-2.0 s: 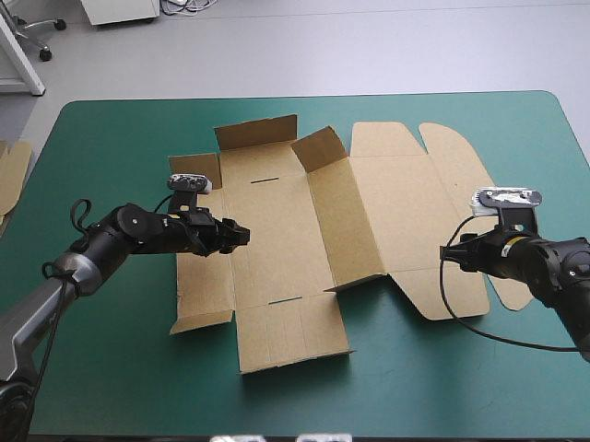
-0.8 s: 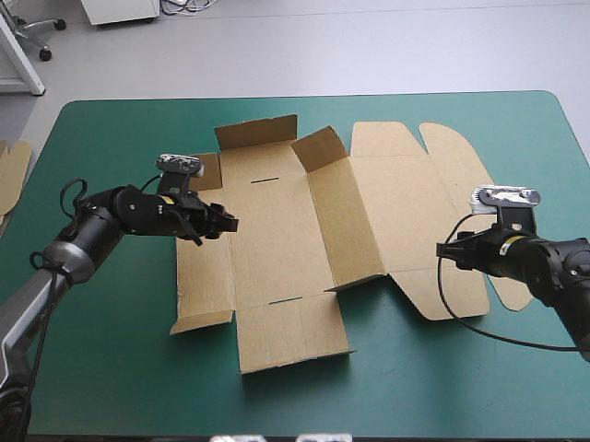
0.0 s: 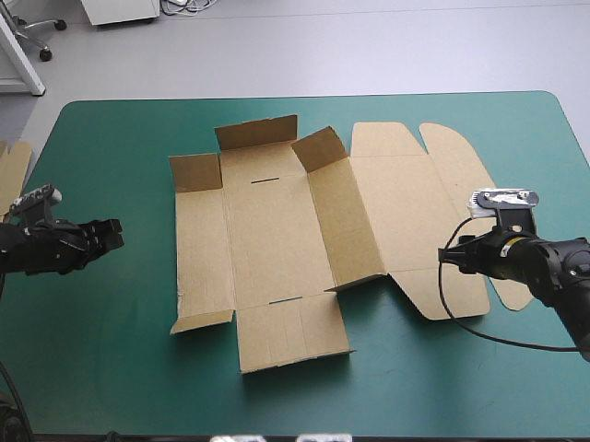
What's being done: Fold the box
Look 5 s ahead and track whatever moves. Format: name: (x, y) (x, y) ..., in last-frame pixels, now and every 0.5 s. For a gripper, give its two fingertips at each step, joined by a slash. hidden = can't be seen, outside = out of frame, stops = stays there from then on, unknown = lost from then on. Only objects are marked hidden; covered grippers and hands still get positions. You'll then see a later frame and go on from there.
brown cardboard box: (336, 232) (336, 232) (336, 232) (337, 231) (338, 231) (335, 235) (310, 262) (273, 274) (248, 275) (270, 300) (283, 311)
left gripper: (120, 225)/(123, 242) (161, 267)/(147, 278) (180, 259)/(166, 270) (198, 249)/(185, 261) (213, 241)/(201, 252) (212, 238)/(205, 242) (199, 215)/(195, 212) (185, 186)/(186, 172) (200, 172)/(201, 148) (242, 187)/(243, 167) (256, 184)/(256, 165)
right gripper: (441, 255)/(486, 261) (442, 260)/(487, 265) (443, 258)/(487, 263) (444, 255)/(488, 260) (444, 253)/(489, 258) (444, 253)/(489, 258) (444, 253)/(489, 258) (444, 253)/(489, 258) (445, 251)/(489, 256) (448, 242)/(493, 247) (464, 214)/(508, 220)

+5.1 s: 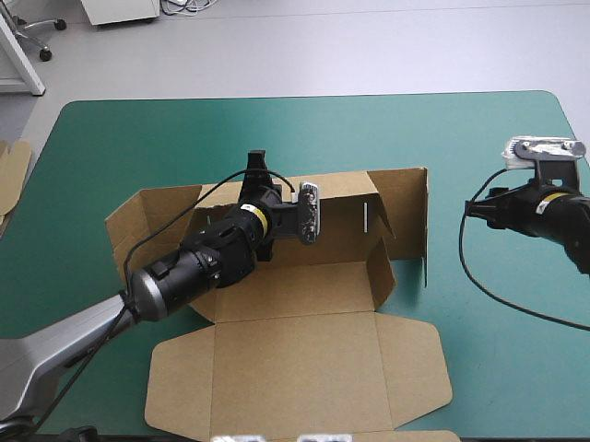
brown cardboard box: (285, 312) (284, 312) (287, 312) (295, 310) (299, 306) (304, 301) (302, 302) (299, 302) (298, 302) (288, 305) (286, 307)
left gripper: (257, 183)/(257, 164) (266, 201)/(263, 186) (274, 204)/(274, 193) (285, 201)/(287, 190) (288, 196)/(290, 185) (291, 191)/(293, 180) (291, 192)/(293, 181) (290, 194)/(292, 183) (289, 194)/(291, 183) (286, 194)/(287, 183) (285, 193)/(286, 182)
right gripper: (467, 209)/(511, 215) (458, 168)/(499, 178) (442, 138)/(478, 150) (431, 132)/(461, 148) (427, 134)/(448, 153) (422, 136)/(436, 159) (418, 164)/(428, 182) (410, 207)/(415, 222) (399, 226)/(406, 251) (388, 240)/(394, 270) (396, 240)/(397, 269)

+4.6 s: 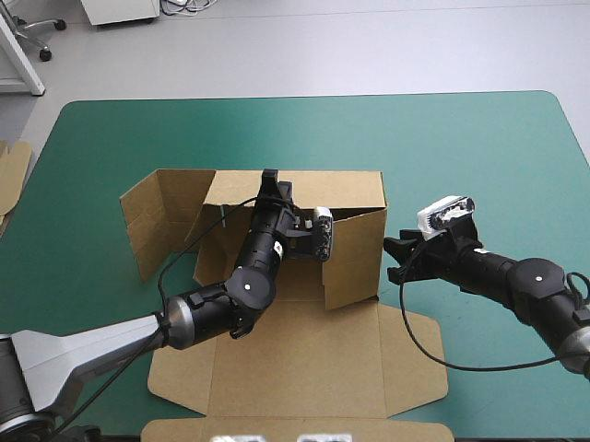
brown cardboard box: (285, 307) (286, 307) (288, 307) (289, 307) (288, 302) (292, 292) (306, 284) stops
left gripper: (285, 193)/(286, 182) (285, 193)/(286, 182) (285, 193)/(286, 182) (285, 193)/(285, 182) (279, 189)/(280, 178) (276, 178)/(277, 167) (288, 168)/(289, 157) stops
right gripper: (384, 244)/(390, 274) (400, 238)/(400, 267) (416, 232)/(410, 259) (428, 200)/(438, 218) (429, 147)/(464, 154) (420, 130)/(449, 143) (411, 124)/(434, 141) (410, 133)/(420, 152) (407, 156)/(411, 168) (402, 175)/(408, 193) (398, 194)/(405, 218)

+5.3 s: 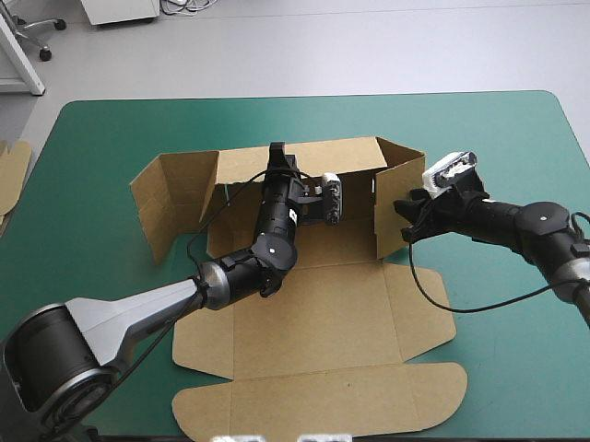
brown cardboard box: (303, 283) (304, 283) (304, 283) (304, 283) (303, 283) (303, 283) (302, 283) (301, 283) (303, 280) (309, 272) (316, 266)
left gripper: (288, 167)/(289, 156) (288, 167)/(289, 156) (288, 167)/(289, 156) (288, 167)/(289, 156) (288, 167)/(289, 156) (288, 167)/(289, 156) (288, 167)/(289, 156) (288, 167)/(289, 156) (289, 164)/(291, 153) (292, 159)/(293, 148) (295, 157)/(296, 146)
right gripper: (395, 206)/(404, 235) (421, 194)/(423, 217) (454, 135)/(456, 148) (441, 128)/(446, 141) (418, 135)/(425, 151) (402, 161)/(413, 178) (390, 198)/(406, 217) (371, 219)/(390, 236) (363, 221)/(380, 238) (365, 210)/(378, 228) (369, 196)/(378, 217)

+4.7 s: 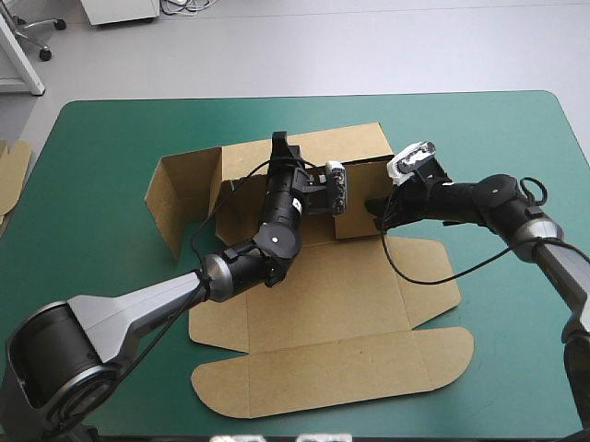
brown cardboard box: (313, 268) (317, 266) (322, 263) (327, 260) (331, 257) (331, 261) (325, 271) (339, 263) (341, 263) (350, 258) (362, 262)
left gripper: (293, 157)/(294, 146) (296, 156)/(297, 145) (299, 155)/(300, 144) (302, 154)/(302, 143) (303, 154)/(303, 143) (308, 154)/(305, 144) (342, 150)/(321, 145) (322, 129)/(282, 124) (189, 107)/(92, 82) (99, 160)/(3, 145) (94, 202)/(26, 208)
right gripper: (366, 204)/(377, 224) (371, 192)/(378, 214) (376, 179)/(379, 204) (380, 167)/(380, 194) (382, 157)/(380, 186) (383, 155)/(381, 183) (374, 159)/(379, 179) (393, 173)/(412, 173) (398, 169)/(419, 171) (409, 153)/(432, 157) (418, 139)/(443, 148)

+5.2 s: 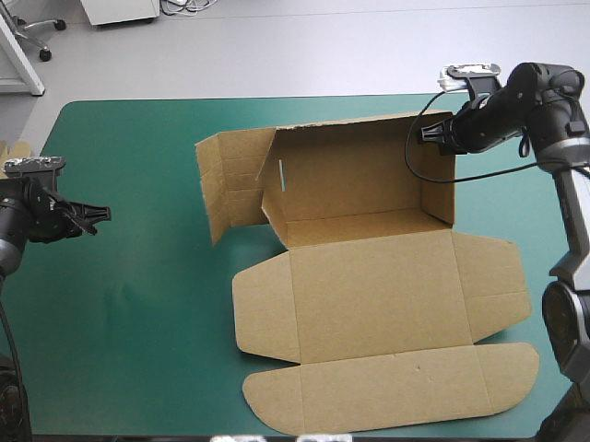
brown cardboard box: (367, 268) (363, 266) (364, 256) (362, 248) (361, 247) (361, 247) (361, 247) (361, 246) (357, 238) (352, 228) (347, 218)
left gripper: (109, 214)/(41, 220) (115, 219)/(49, 225) (116, 219)/(50, 225) (116, 218)/(50, 224) (117, 218)/(50, 224) (118, 217)/(52, 223) (119, 216)/(53, 223) (120, 216)/(53, 222) (128, 208)/(80, 216) (139, 199)/(110, 210) (149, 190)/(141, 204)
right gripper: (420, 135)/(446, 146) (412, 138)/(436, 153) (406, 139)/(428, 152) (414, 123)/(440, 135) (401, 141)/(435, 150) (388, 150)/(423, 159) (384, 149)/(416, 159) (386, 154)/(424, 165) (389, 141)/(429, 151) (393, 124)/(434, 133) (397, 107)/(439, 115)

